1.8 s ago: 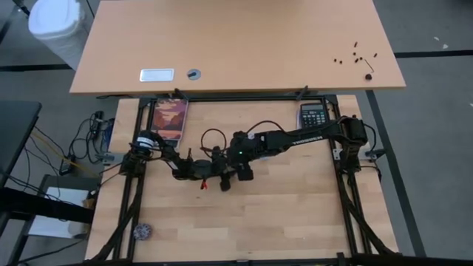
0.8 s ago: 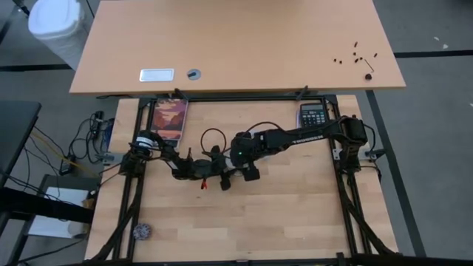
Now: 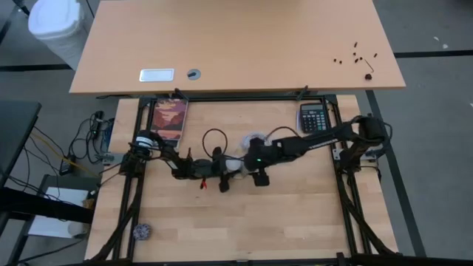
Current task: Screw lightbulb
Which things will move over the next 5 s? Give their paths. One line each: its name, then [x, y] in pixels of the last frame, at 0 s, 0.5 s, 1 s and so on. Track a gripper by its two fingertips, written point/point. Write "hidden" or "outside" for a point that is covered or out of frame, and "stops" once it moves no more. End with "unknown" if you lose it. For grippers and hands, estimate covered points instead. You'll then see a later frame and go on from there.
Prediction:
robot's right gripper: [248, 175]/[247, 160] [250, 177]/[249, 163] [251, 151]/[254, 135] [260, 158]/[261, 143] [263, 158]/[264, 143] [262, 156]/[263, 141] [261, 158]/[263, 143] [258, 164]/[260, 149] [244, 172]/[245, 156] [235, 173]/[236, 157] [232, 172]/[234, 156]

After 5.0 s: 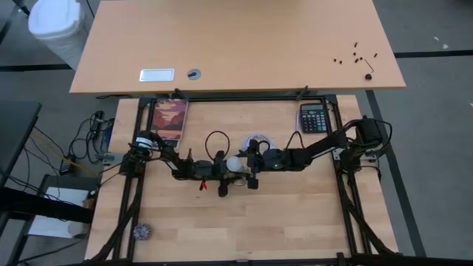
robot's right gripper: [232, 172]/[234, 156] [231, 170]/[231, 155] [231, 171]/[231, 156] [237, 172]/[238, 157] [237, 173]/[238, 158] [247, 171]/[247, 156] [249, 177]/[244, 160] [245, 179]/[235, 165] [245, 181]/[236, 165] stops

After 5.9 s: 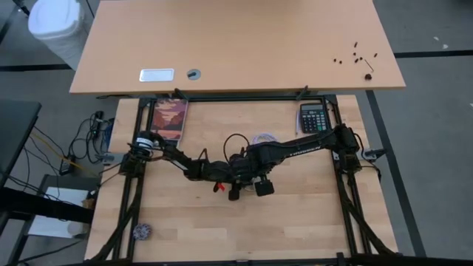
robot's right gripper: [260, 183]/[255, 166] [251, 184]/[248, 166] [251, 184]/[248, 168] [249, 181]/[247, 167] [253, 180]/[248, 167] [257, 181]/[250, 168] [256, 181]/[247, 170] [257, 181]/[246, 172] [256, 181]/[246, 171] [252, 185]/[250, 171] [247, 179]/[254, 167]

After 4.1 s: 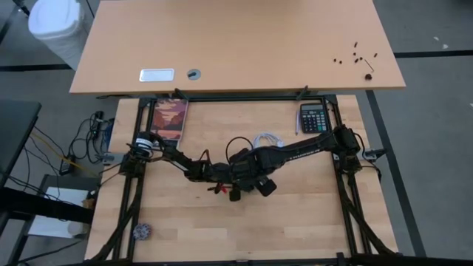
robot's right gripper: [255, 182]/[247, 171] [251, 184]/[251, 170] [246, 178]/[254, 167] [247, 179]/[254, 165] [246, 176]/[254, 160] [247, 174]/[254, 157] [262, 174]/[254, 157] [266, 173]/[253, 162] [261, 177]/[247, 167] [260, 180]/[245, 170] [257, 179]/[246, 171]

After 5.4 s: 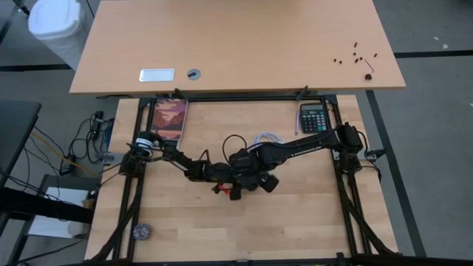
robot's right gripper: [256, 181]/[246, 172] [254, 185]/[248, 172] [248, 182]/[250, 169] [245, 176]/[254, 167] [246, 173]/[255, 164] [245, 176]/[254, 162] [243, 174]/[251, 158] [234, 168]/[241, 151] [264, 179]/[253, 161] [268, 174]/[255, 159] [266, 174]/[254, 159]

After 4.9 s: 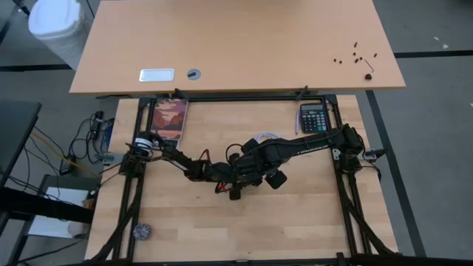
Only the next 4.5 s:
robot's right gripper: [267, 174]/[254, 159] [270, 173]/[259, 159] [277, 173]/[268, 160] [267, 176]/[257, 164] [264, 176]/[253, 163] [260, 181]/[248, 168] [259, 183]/[247, 170] [255, 184]/[246, 172] stops

